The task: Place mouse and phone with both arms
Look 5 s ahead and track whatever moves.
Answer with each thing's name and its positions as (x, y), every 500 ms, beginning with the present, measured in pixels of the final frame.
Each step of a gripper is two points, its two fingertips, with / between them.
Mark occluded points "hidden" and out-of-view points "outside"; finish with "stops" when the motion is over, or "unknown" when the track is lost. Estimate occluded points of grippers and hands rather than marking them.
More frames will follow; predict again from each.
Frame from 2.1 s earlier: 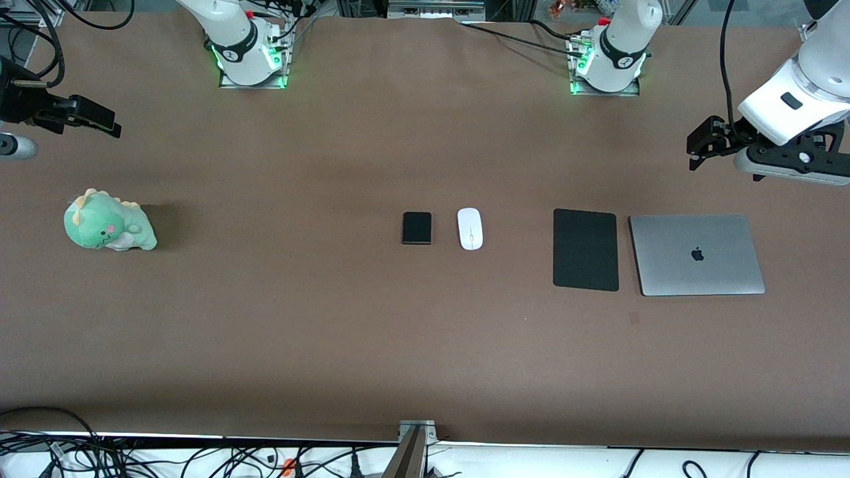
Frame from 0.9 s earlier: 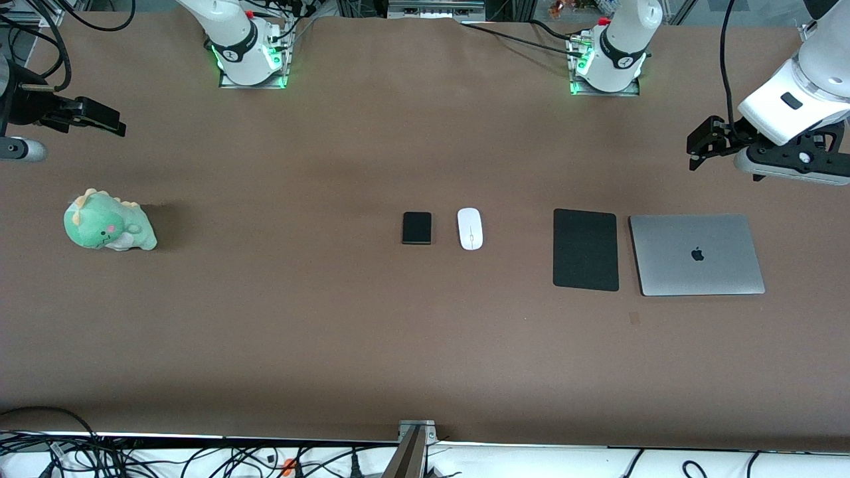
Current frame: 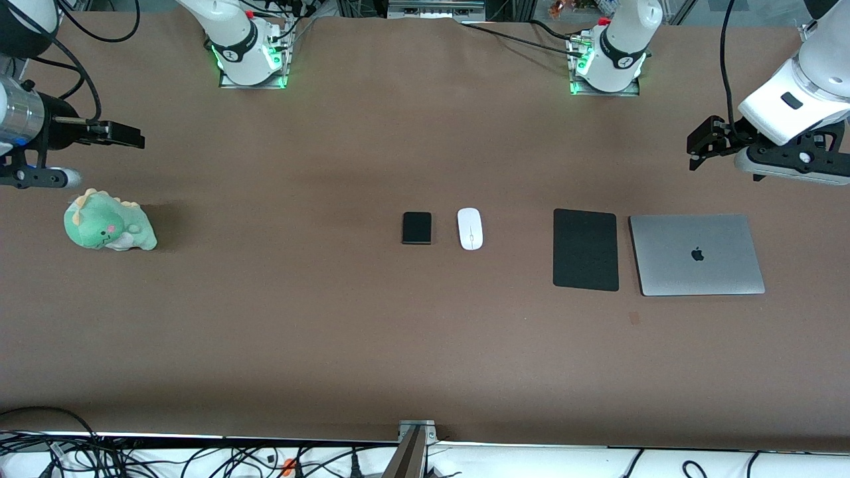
robot's left gripper: (694, 166)/(753, 174) (694, 166)/(753, 174) (694, 166)/(753, 174) (694, 166)/(753, 174) (679, 166)/(735, 176) (598, 197)/(643, 209) (504, 227)/(543, 233) (458, 226)/(493, 228) (453, 225)/(487, 226) (451, 227)/(485, 228) (461, 234)/(482, 234)
robot's right gripper: (93, 140)/(141, 143) (105, 152)/(153, 155) (111, 158)/(158, 160) (111, 158)/(158, 161) (108, 158)/(155, 161) (108, 159)/(155, 162) (109, 159)/(155, 163) (107, 160)/(153, 164) (105, 161)/(151, 165) (142, 174)/(184, 179) (197, 186)/(239, 195)

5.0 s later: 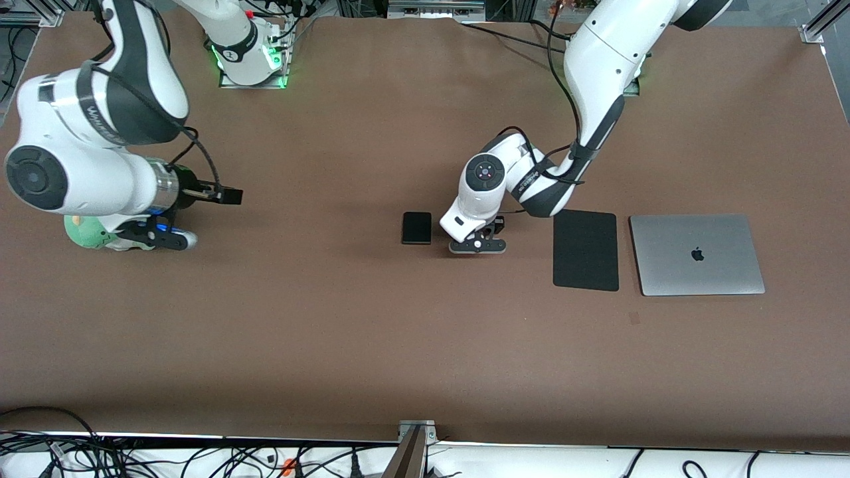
robot's left gripper: (461, 234)/(482, 234) (483, 243)/(506, 242) (561, 259)/(586, 261) (582, 263)/(605, 267) (577, 258)/(608, 263) (600, 263)/(642, 268) (638, 241)/(690, 244) (711, 208)/(771, 216) (722, 185)/(783, 191) (713, 179)/(772, 184) (711, 177)/(770, 183)
robot's right gripper: (197, 185)/(238, 195) (239, 198)/(279, 210) (294, 210)/(332, 222) (364, 214)/(402, 218) (389, 222)/(425, 221) (398, 227)/(431, 224) (397, 231)/(430, 228) (398, 232)/(431, 229) (398, 234)/(431, 232) (403, 234)/(435, 231) (398, 235)/(426, 232)

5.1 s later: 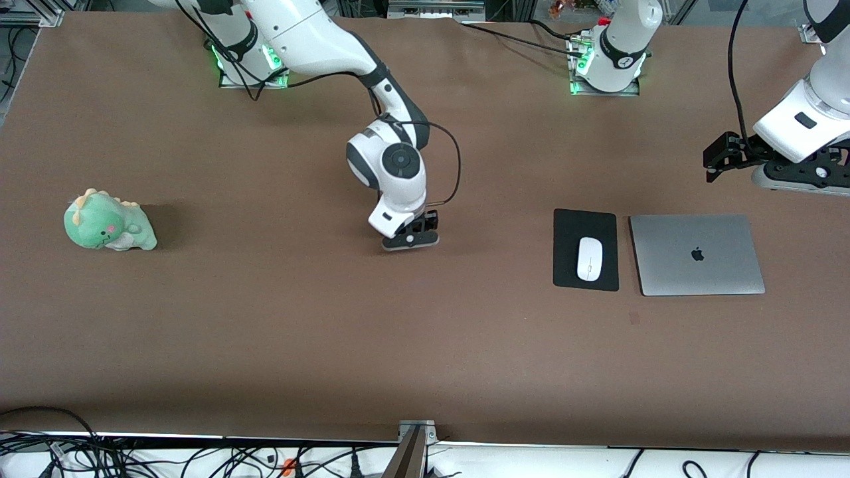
small black phone: hidden hidden (240, 272) (209, 254) (188, 246) stops
robot's right gripper: (392, 237)/(420, 234) (325, 264)/(355, 256) (238, 275)/(267, 271) (191, 255)/(220, 253) (165, 246)/(194, 247) (174, 248)/(202, 249) (173, 249)/(207, 249) (142, 239)/(179, 235) (99, 198)/(141, 192) (53, 140)/(104, 141) (34, 130)/(89, 130)

